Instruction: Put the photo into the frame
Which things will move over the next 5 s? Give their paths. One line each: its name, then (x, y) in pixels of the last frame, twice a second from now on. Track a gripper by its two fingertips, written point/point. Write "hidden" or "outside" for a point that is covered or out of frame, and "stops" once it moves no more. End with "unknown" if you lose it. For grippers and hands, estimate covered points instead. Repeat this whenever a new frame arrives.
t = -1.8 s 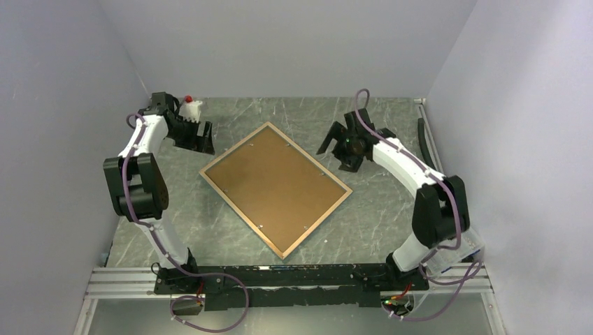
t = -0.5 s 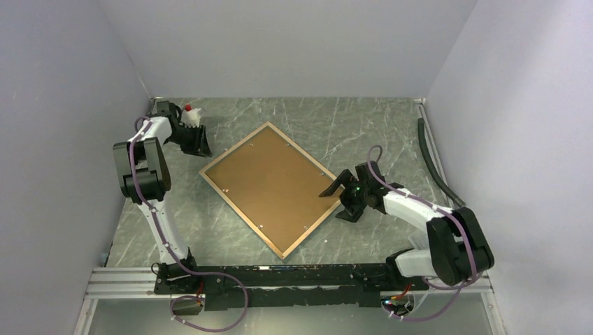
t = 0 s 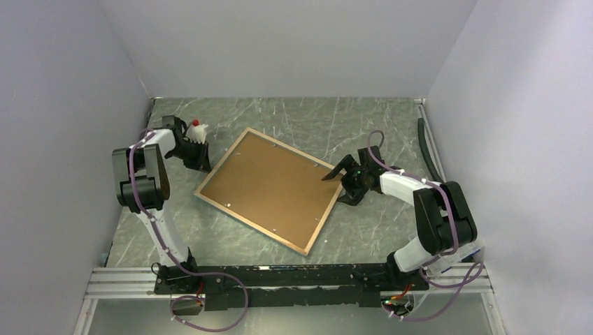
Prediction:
blue wooden picture frame with photo: (274, 189) (288, 193) stops
robot's left gripper: (211, 172)/(213, 172) (218, 196)/(220, 196) (218, 182)/(224, 182) (223, 185)/(224, 185) stops
robot's right gripper: (323, 179)/(337, 199) (338, 165)/(355, 183) (307, 145)/(328, 158) (241, 159)/(260, 168) (234, 165)/(251, 174) (228, 164)/(243, 173) (226, 163)/(241, 172) stops

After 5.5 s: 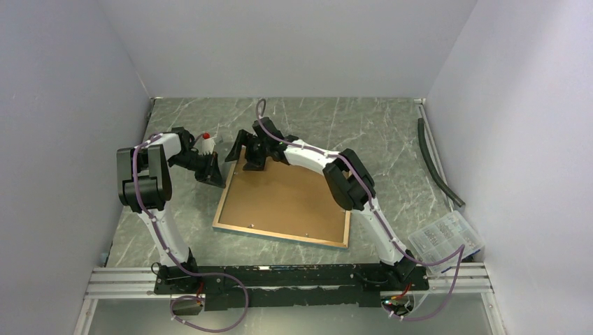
robot's left gripper: (226, 186)/(226, 186) (226, 186)/(226, 186) (226, 186)/(226, 186) (226, 186)/(226, 186) (218, 187)/(223, 186) (194, 173)/(211, 173) (191, 171)/(210, 170) (194, 167)/(214, 168) stops
robot's right gripper: (226, 161)/(243, 169) (219, 164)/(236, 172) (221, 163)/(237, 171) (223, 164)/(240, 170) (245, 163)/(267, 168) (305, 169)/(329, 175) (373, 164)/(398, 174) (392, 165)/(416, 177) (385, 164)/(410, 172) stops

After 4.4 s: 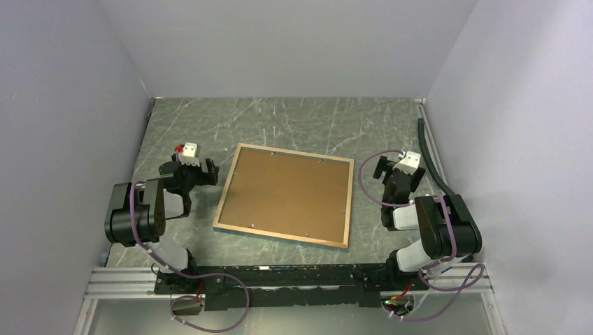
blue wooden picture frame with photo: (288, 193) (288, 193) (288, 193) (288, 193) (288, 193) (288, 193) (288, 193) (289, 192) (290, 191) (291, 190) (291, 179)
robot's left gripper: (197, 164)/(218, 167) (197, 164)/(218, 167) (184, 134)/(206, 136) (175, 140)/(196, 142) (176, 151)/(196, 154) (178, 158)/(198, 160) (181, 159)/(200, 162) (183, 162)/(201, 166) (184, 163)/(202, 167) (185, 164)/(203, 170) (199, 187)/(213, 207)
robot's right gripper: (385, 162)/(410, 170) (385, 162)/(410, 170) (385, 120)/(409, 132) (278, 193)/(303, 179) (277, 240)/(291, 222) (278, 242)/(287, 230) (278, 238)/(284, 229) (277, 237)/(284, 226) (276, 236)/(285, 223) (276, 231)/(279, 226) (270, 210)/(273, 206)

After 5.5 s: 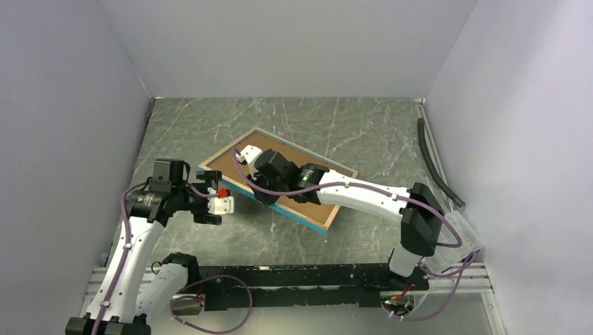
blue wooden picture frame with photo: (284, 176) (281, 177) (279, 174) (278, 171) (277, 169) (276, 167) (273, 142) (304, 111) (291, 128) (282, 160) (282, 174)
robot's left gripper: (221, 181)/(222, 210) (228, 178)/(227, 186) (228, 179)/(228, 182) (226, 177)/(226, 180) (225, 176)/(225, 180) (225, 168)/(225, 172) (210, 129)/(227, 157) (174, 121)/(198, 136) (191, 145)/(210, 155) (195, 158)/(212, 167) (196, 178)/(212, 188)
robot's right gripper: (257, 197)/(260, 193) (254, 196)/(257, 193) (254, 189)/(264, 179) (278, 191)/(287, 164) (279, 196)/(284, 166) (281, 175)/(283, 166) (278, 151)/(282, 145) (307, 103)/(312, 101) (300, 103)/(305, 105) (307, 142)/(311, 144) (316, 177)/(320, 179)

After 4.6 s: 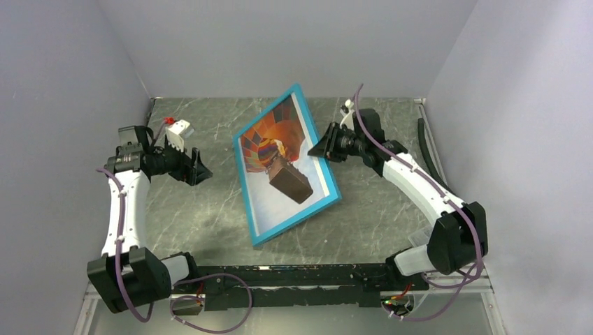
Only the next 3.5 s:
blue wooden picture frame with photo: (282, 167) (282, 176) (282, 185) stops
robot's left gripper: (195, 163)/(212, 173) (196, 179)/(212, 188) (198, 181)/(214, 191) (199, 179)/(215, 188) (198, 171)/(216, 176) (198, 166)/(216, 168) stops
robot's right gripper: (309, 153)/(313, 155) (317, 179)/(321, 181) (318, 180)/(325, 181) (323, 178)/(340, 181) (381, 149)/(407, 158) (391, 163)/(415, 173) (385, 164)/(410, 172) (385, 162)/(410, 170)

